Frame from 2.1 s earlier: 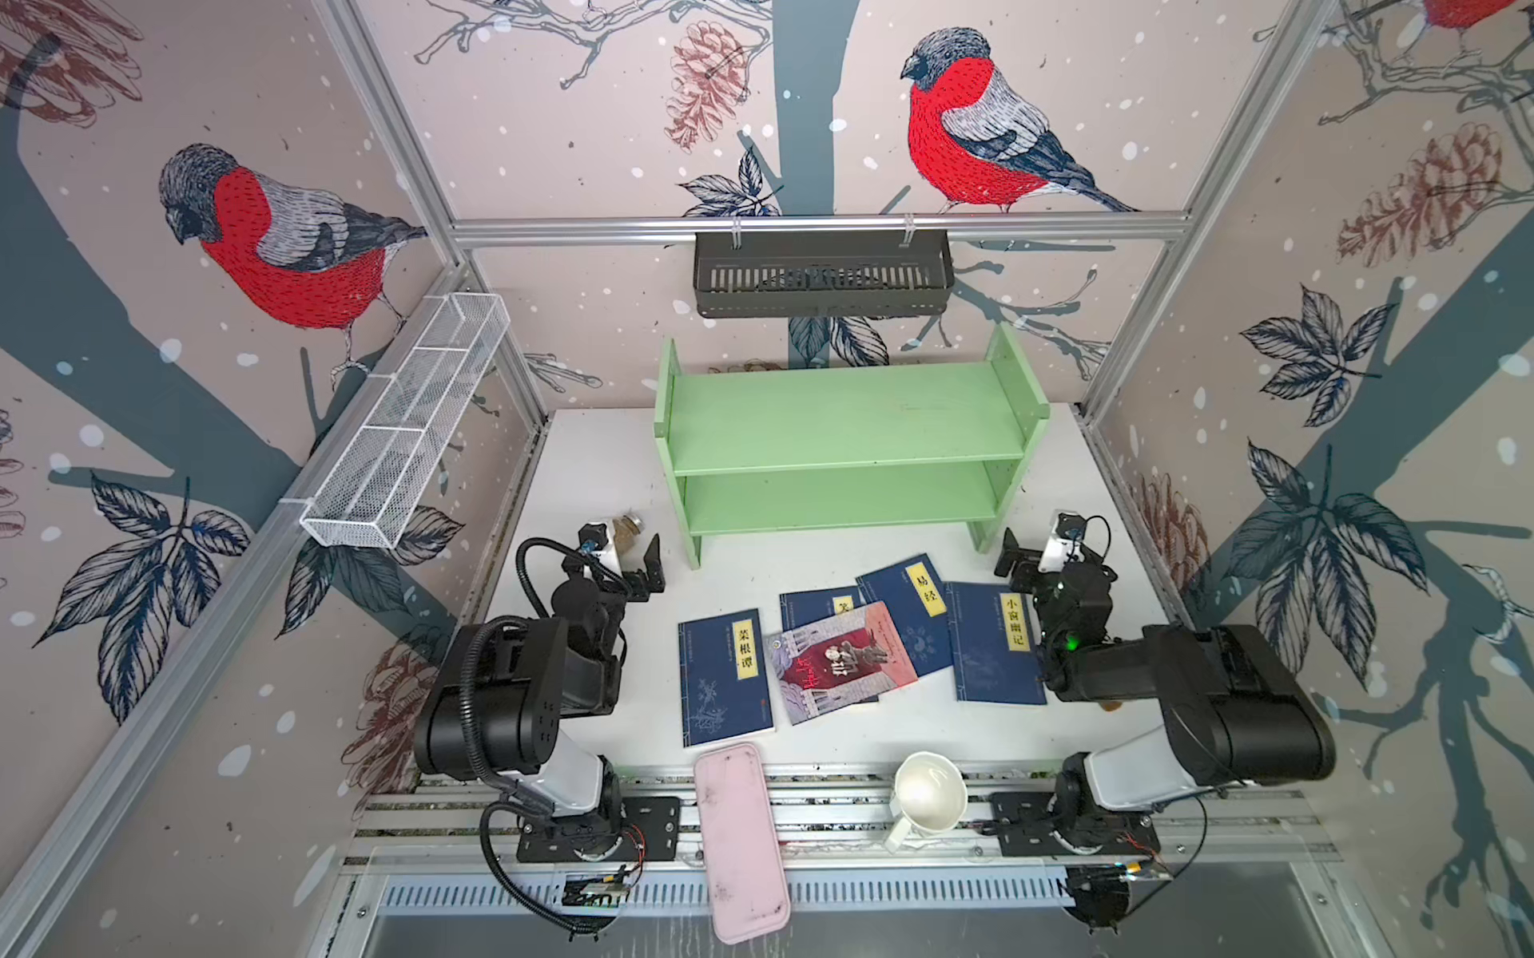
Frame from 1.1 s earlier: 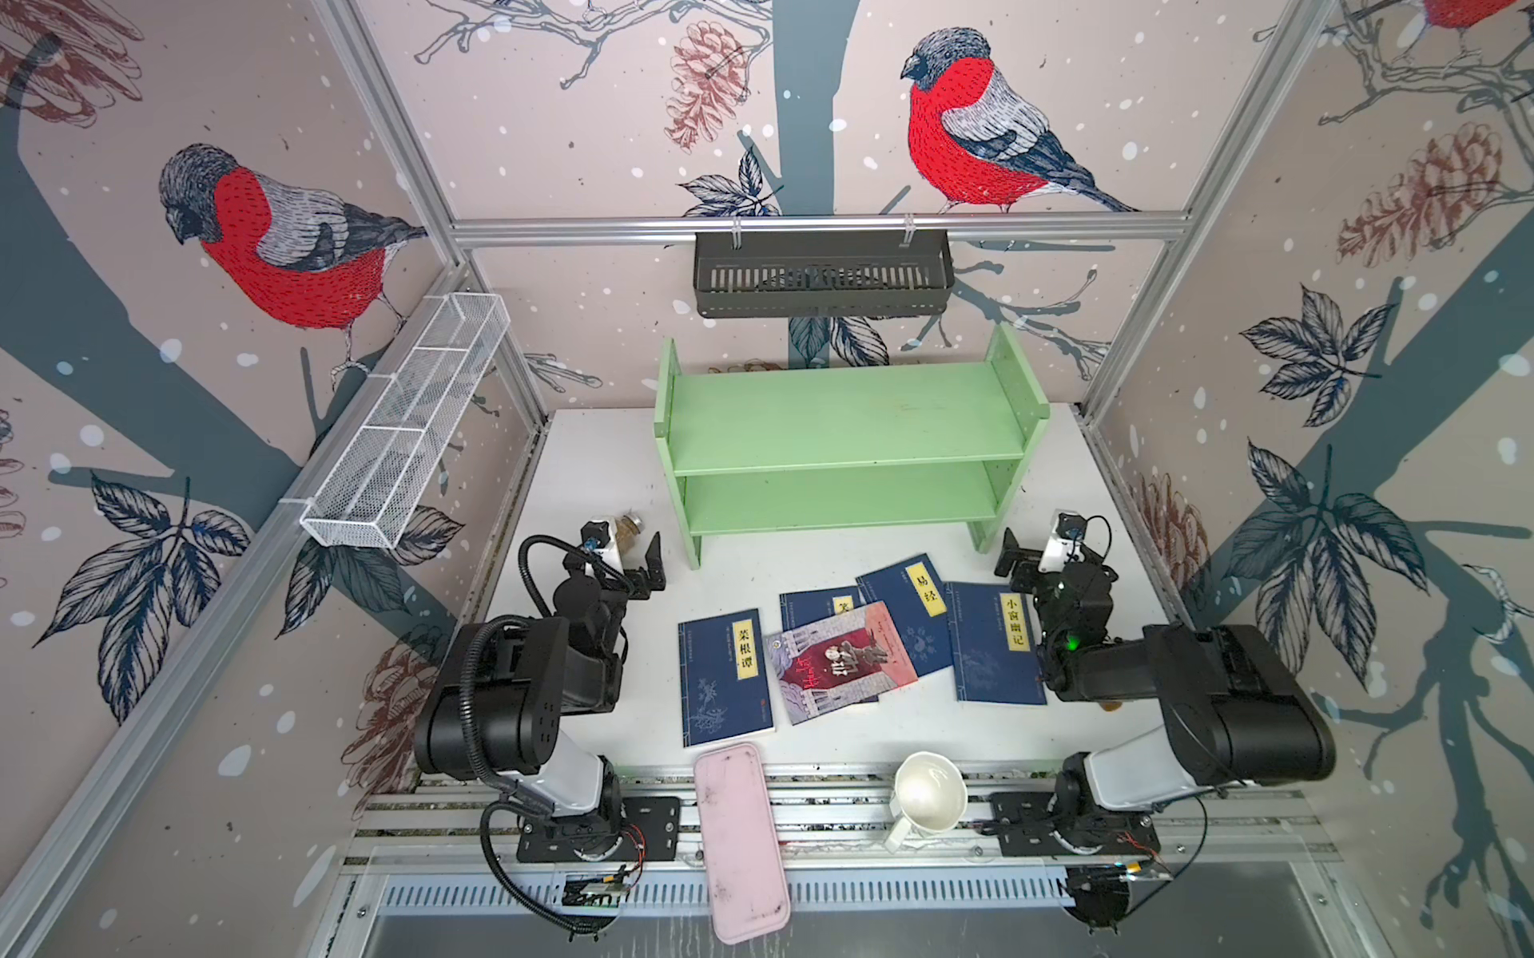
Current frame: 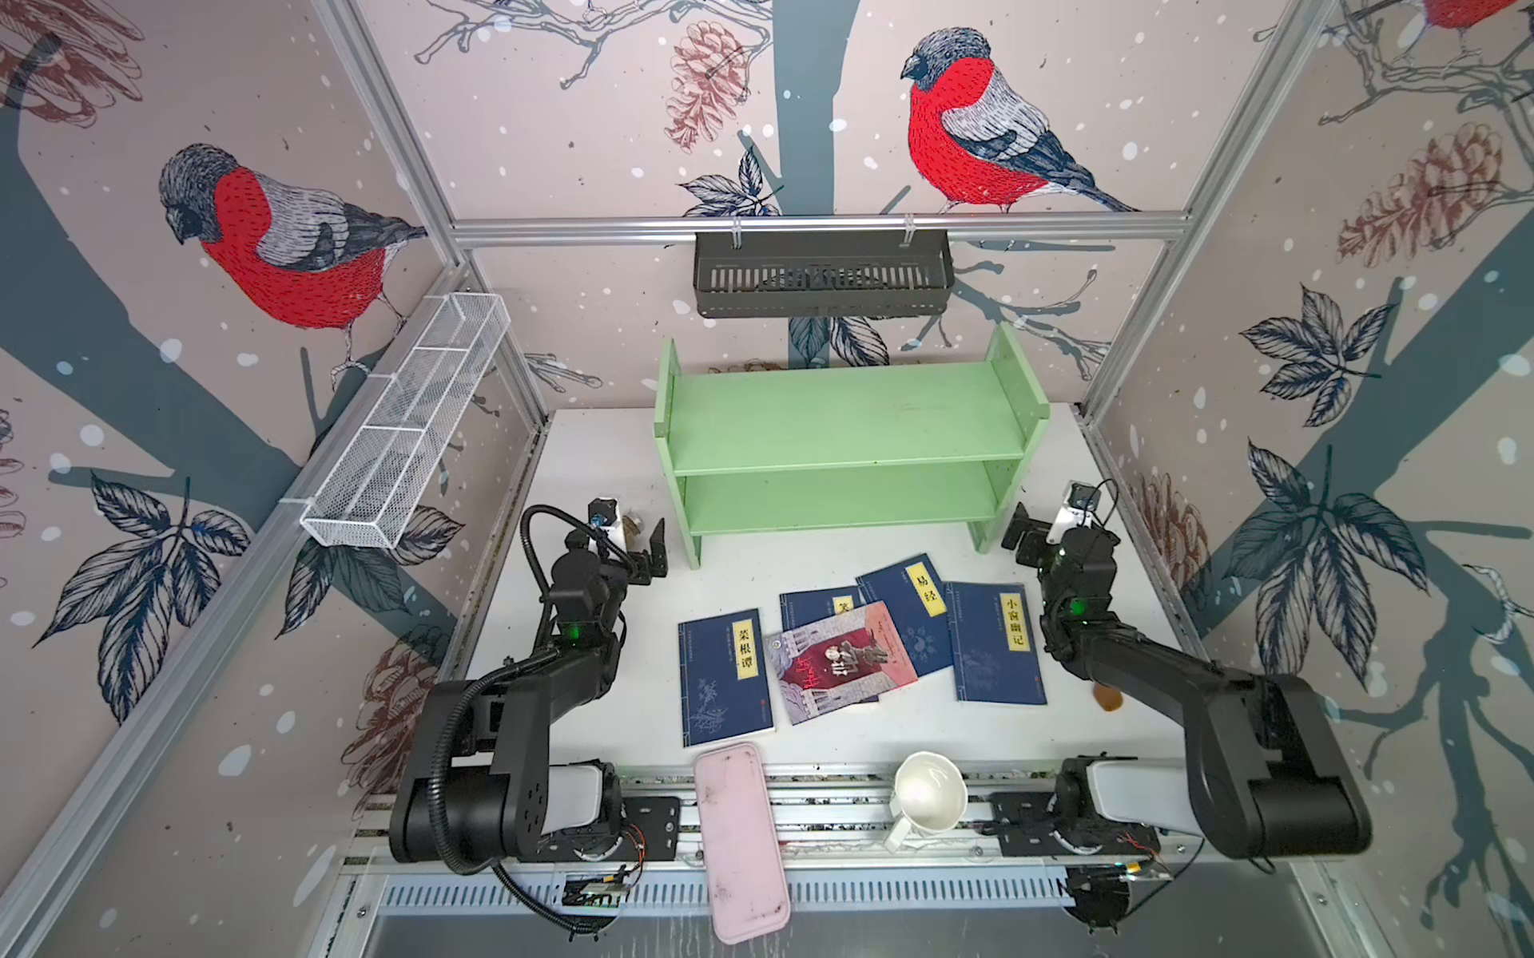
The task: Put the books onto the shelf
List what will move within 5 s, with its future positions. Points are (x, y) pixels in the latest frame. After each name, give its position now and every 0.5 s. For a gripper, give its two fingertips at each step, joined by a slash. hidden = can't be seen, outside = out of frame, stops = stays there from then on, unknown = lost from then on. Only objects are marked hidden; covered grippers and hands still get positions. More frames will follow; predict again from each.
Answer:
robot's left gripper: (602, 518)/(660, 521) (623, 521)/(676, 529) (637, 551)/(683, 557) (654, 551)/(696, 564) (726, 567)/(763, 604) (782, 588)/(817, 625) (787, 604)/(817, 630) (794, 614)/(818, 635) (798, 617)/(821, 638) stops
robot's right gripper: (1021, 507)/(1083, 520) (1012, 518)/(1073, 542) (946, 568)/(1003, 581) (913, 626)/(963, 634) (905, 659)/(948, 668) (901, 676)/(937, 686) (897, 678)/(927, 690) (900, 676)/(922, 689) (898, 672)/(918, 685) (892, 665)/(910, 678) (884, 661)/(902, 673)

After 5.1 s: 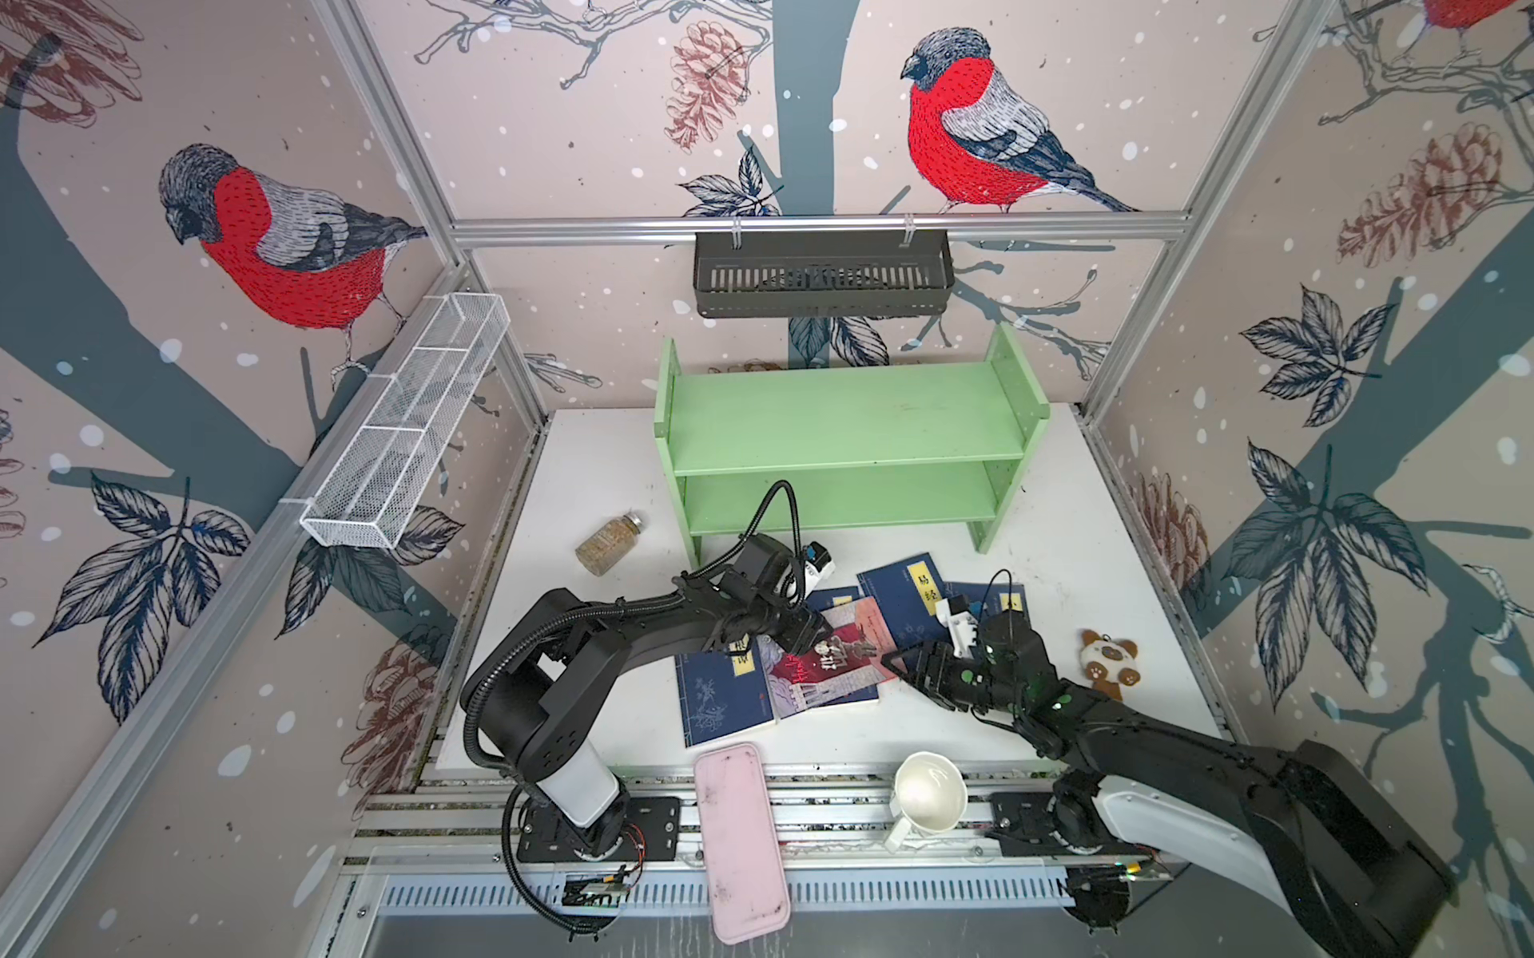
pink and red illustrated book: (829, 659) (832, 663) (831, 659) (833, 635) (838, 619) (834, 571) (827, 510) (825, 491) (818, 495) (805, 524) (806, 542)
robot's left gripper: (808, 613)/(831, 633) (814, 623)/(835, 643) (824, 602)/(845, 625) (828, 548)/(853, 578) (779, 473)/(815, 498) (723, 406)/(775, 424) (689, 450)/(737, 453) (706, 481)/(742, 484) (740, 517)/(757, 514) (749, 521)/(752, 520) (751, 531)/(752, 531)
robot's right gripper: (884, 660)/(901, 672) (881, 657)/(895, 666) (883, 650)/(888, 654) (885, 633)/(886, 634) (900, 605)/(901, 606) (905, 566)/(906, 566) (903, 504)/(903, 504) (900, 475)/(900, 476) (899, 491)/(899, 491) (877, 524)/(877, 525) (873, 542)/(872, 544)

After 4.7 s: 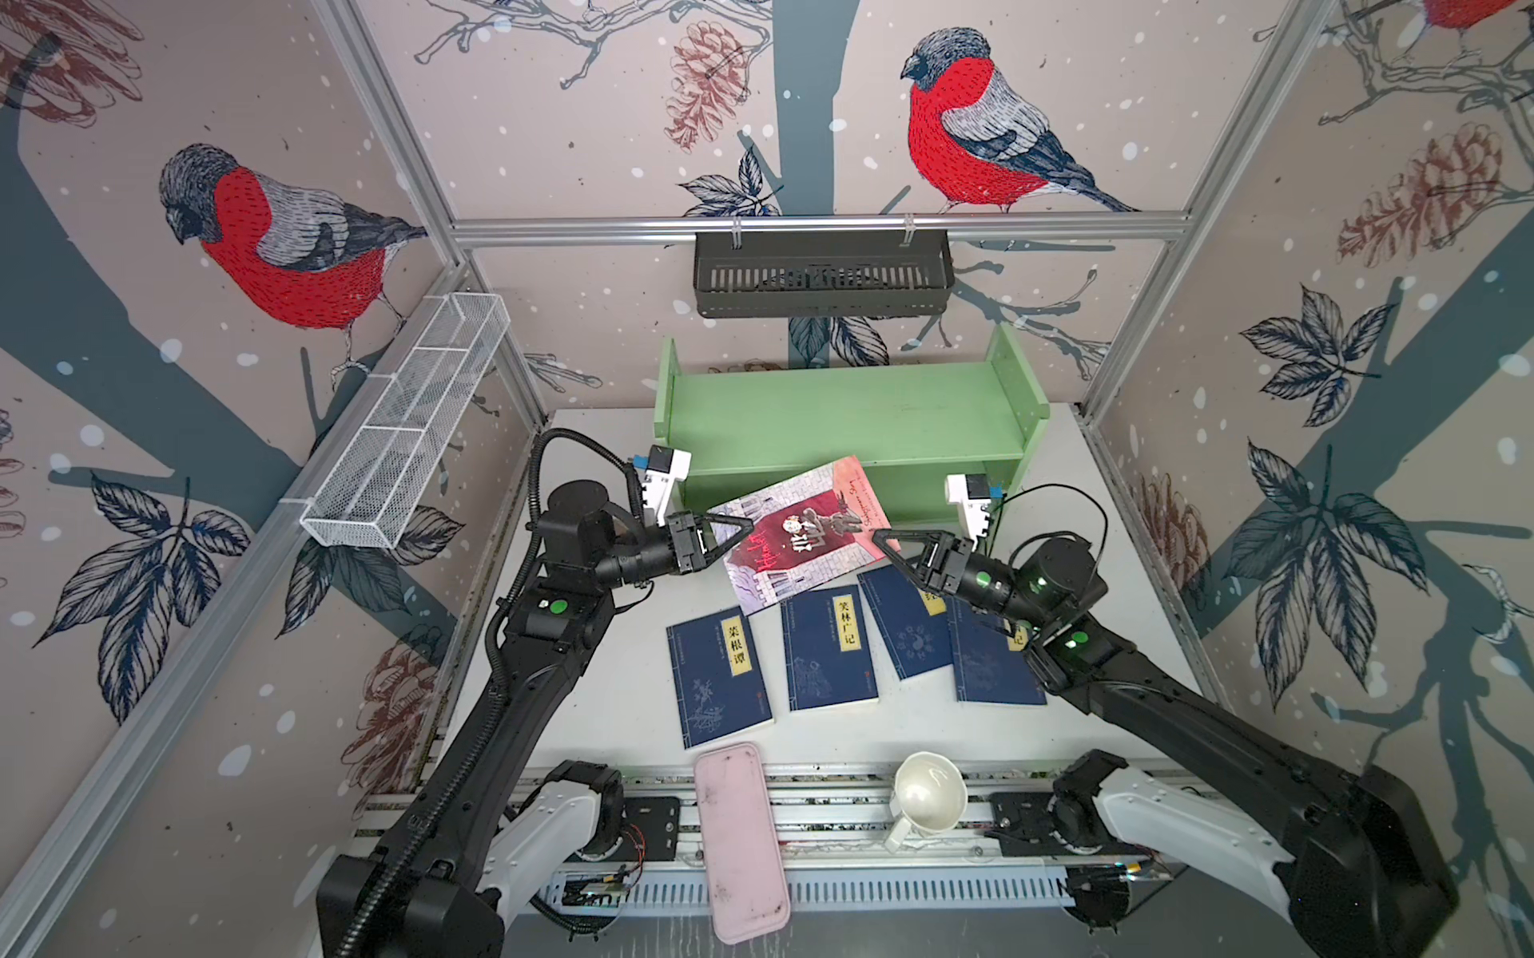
pink and red illustrated book: (803, 534) (809, 547) (815, 558) (832, 541) (813, 517) (791, 503) (780, 496) stops
robot's left gripper: (749, 524)/(751, 523) (757, 538)/(758, 538) (730, 510)/(759, 514) (677, 431)/(727, 450) (675, 425)/(725, 446) (687, 431)/(734, 453) (687, 433)/(734, 454) (687, 435)/(734, 456) (682, 425)/(732, 448) (658, 425)/(715, 447) (622, 472)/(685, 485)
robot's right gripper: (875, 535)/(875, 537) (868, 544)/(868, 546) (875, 555)/(875, 556) (884, 548)/(884, 549) (861, 526)/(861, 528) (836, 507)/(837, 508) (823, 496)/(824, 497) (817, 494)/(820, 506) (821, 499)/(827, 517) stops

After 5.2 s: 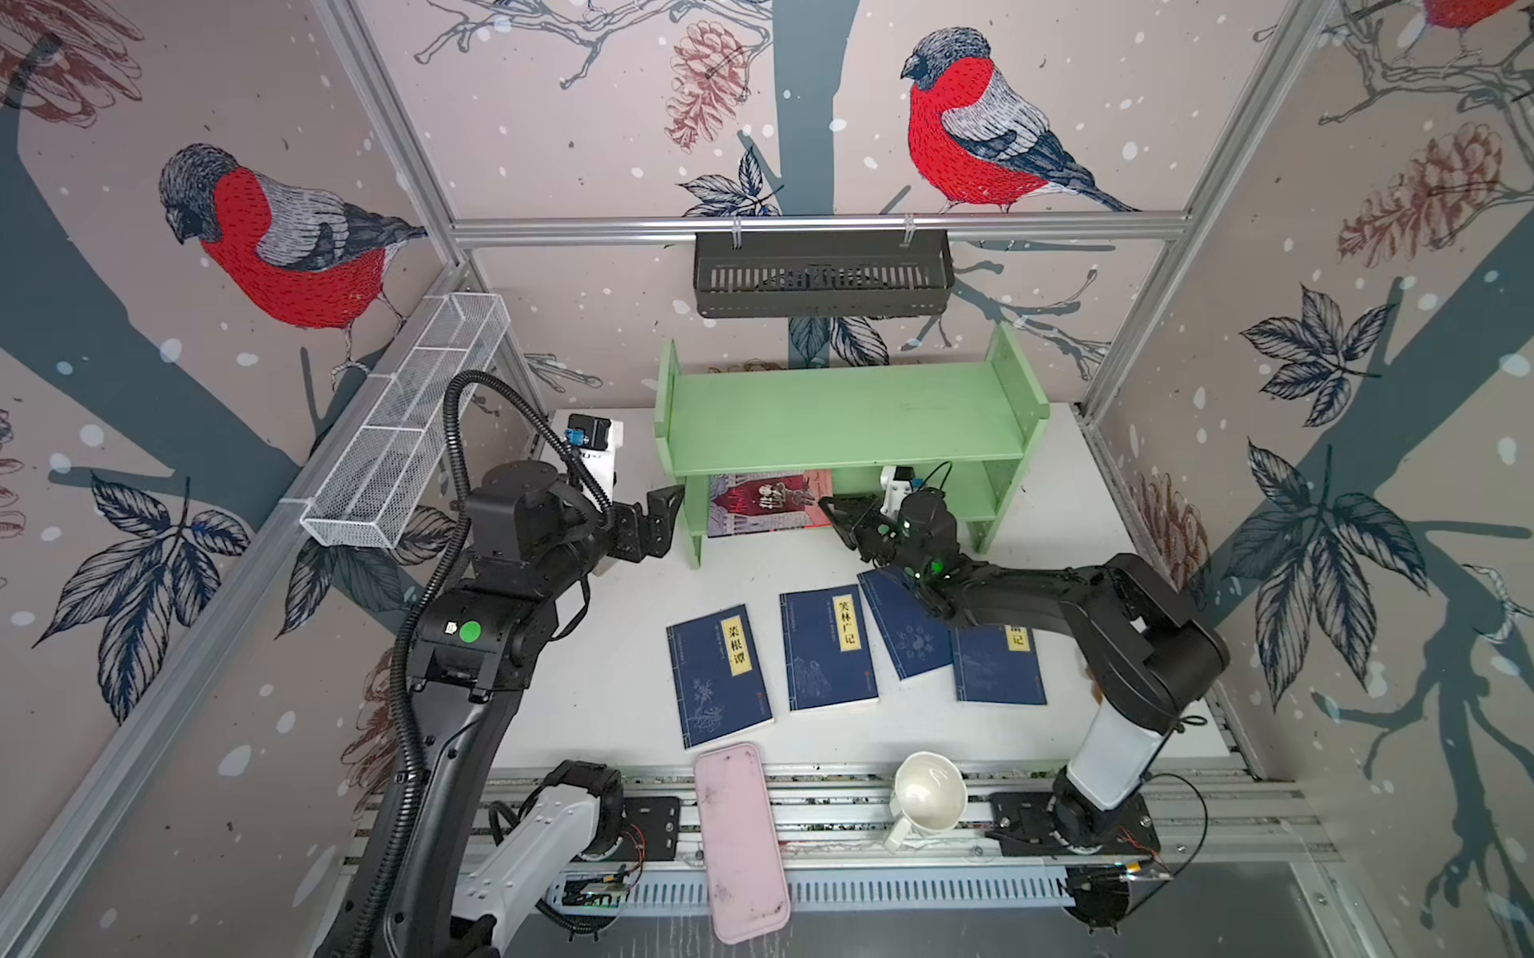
robot's left gripper: (617, 476)/(681, 489) (622, 478)/(685, 490) (625, 478)/(688, 491) (625, 479)/(689, 493) (626, 481)/(690, 494) (626, 483)/(689, 496) (625, 483)/(689, 496) (625, 482)/(690, 495) (629, 479)/(693, 493) (637, 481)/(699, 498) (693, 528)/(737, 559)
robot's right gripper: (821, 501)/(822, 504) (813, 500)/(814, 502) (807, 495)/(808, 498) (805, 490)/(815, 507) (819, 493)/(830, 509) (815, 501)/(821, 509) (812, 502)/(817, 508) (815, 496)/(824, 508) (833, 520)/(846, 534) (855, 561)/(870, 574) (909, 599)/(932, 610)

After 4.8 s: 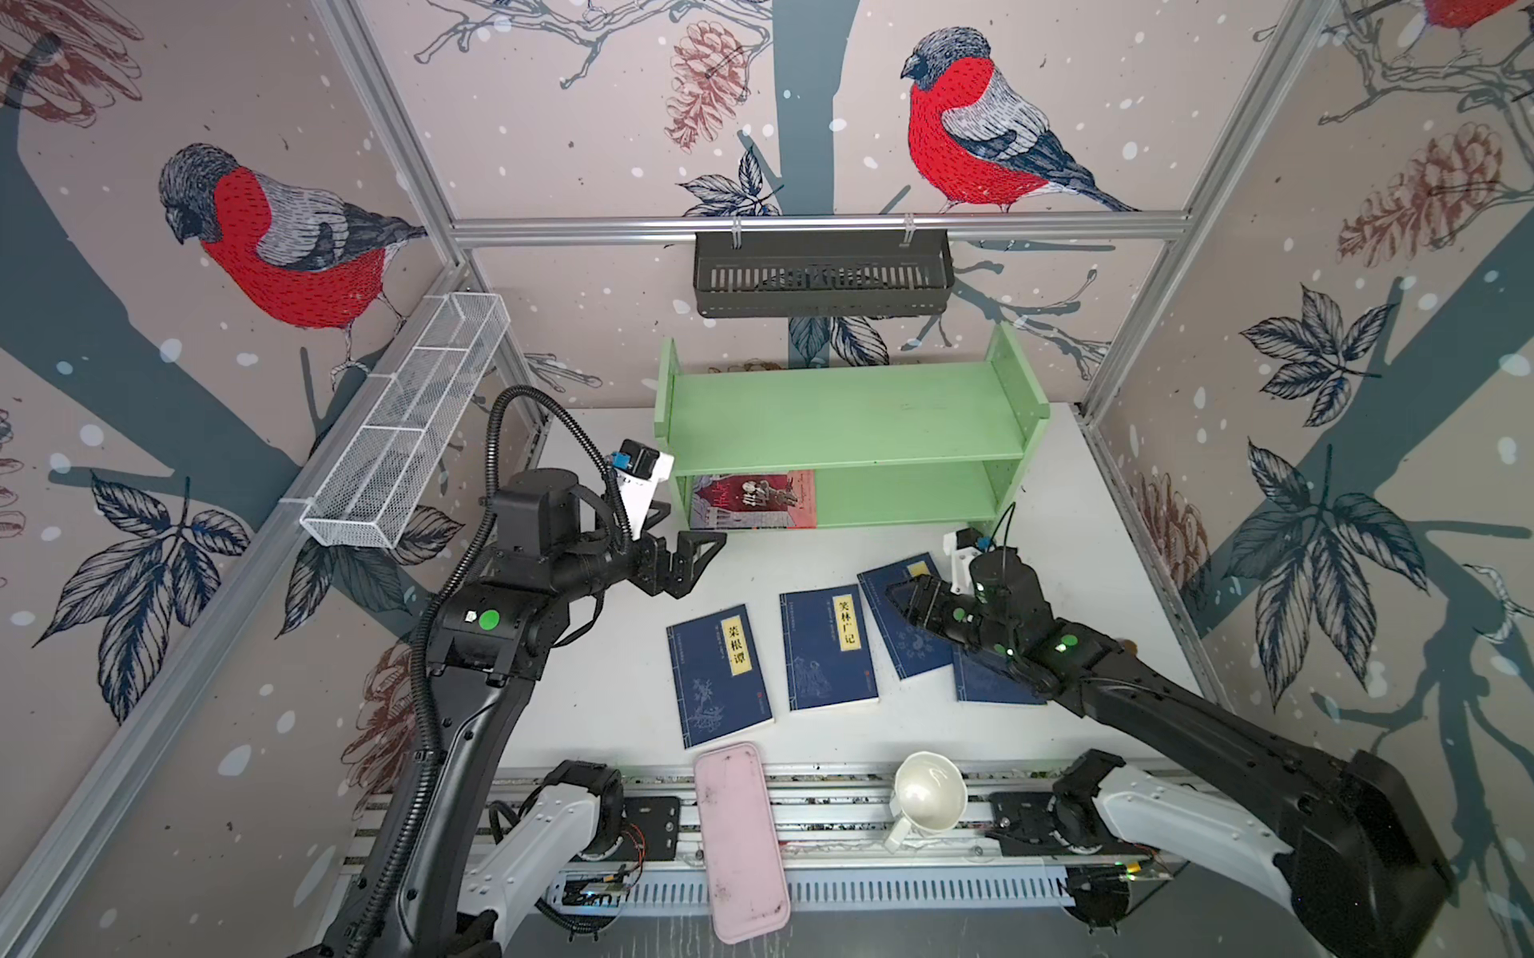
blue book with yellow label: (995, 642) (995, 642) (995, 642) (979, 640) (962, 637) (951, 634) (944, 632) stops
robot's left gripper: (671, 508)/(723, 537) (716, 535)/(756, 568) (732, 548)/(769, 581) (736, 556)/(771, 587) (745, 571)/(779, 602) (759, 584)/(790, 613) (781, 593)/(811, 623) (819, 610)/(847, 643) (864, 632)/(893, 666) (878, 630)/(906, 664) (896, 629)/(923, 661)
robot's right gripper: (886, 591)/(908, 601) (961, 587)/(989, 605) (1018, 607)/(1050, 639) (994, 623)/(1024, 649) (981, 635)/(1002, 652) (983, 642)/(989, 647) (986, 637)/(987, 638) (976, 649)/(994, 667) (969, 661)/(982, 674) (968, 668)/(979, 679) (971, 651)/(982, 662)

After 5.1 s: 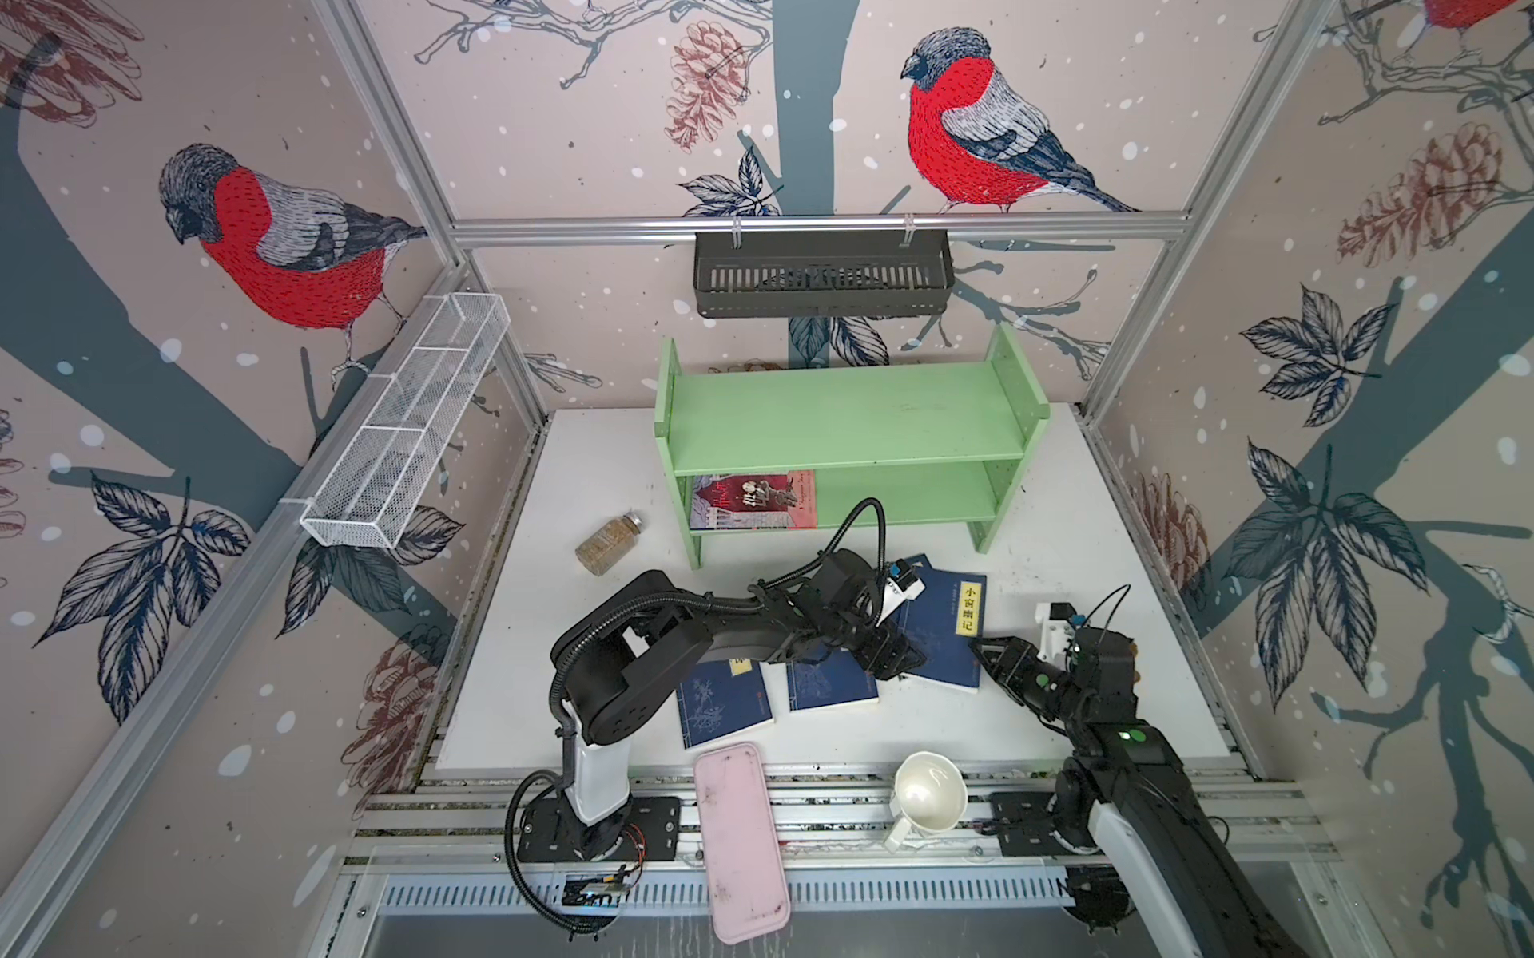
blue book with yellow label: (940, 627) (940, 627) (938, 625) (935, 621) (935, 622) (935, 622) (941, 620) (948, 620) (955, 617) (961, 611) (966, 601)
robot's left gripper: (898, 630)/(924, 662) (898, 638)/(923, 667) (911, 635)/(934, 664) (918, 636)/(940, 663) (907, 621)/(937, 644) (898, 613)/(930, 636) (902, 615)/(934, 637) (910, 619)/(940, 642) (907, 622)/(937, 646) (923, 572)/(949, 607) (883, 529)/(913, 562)

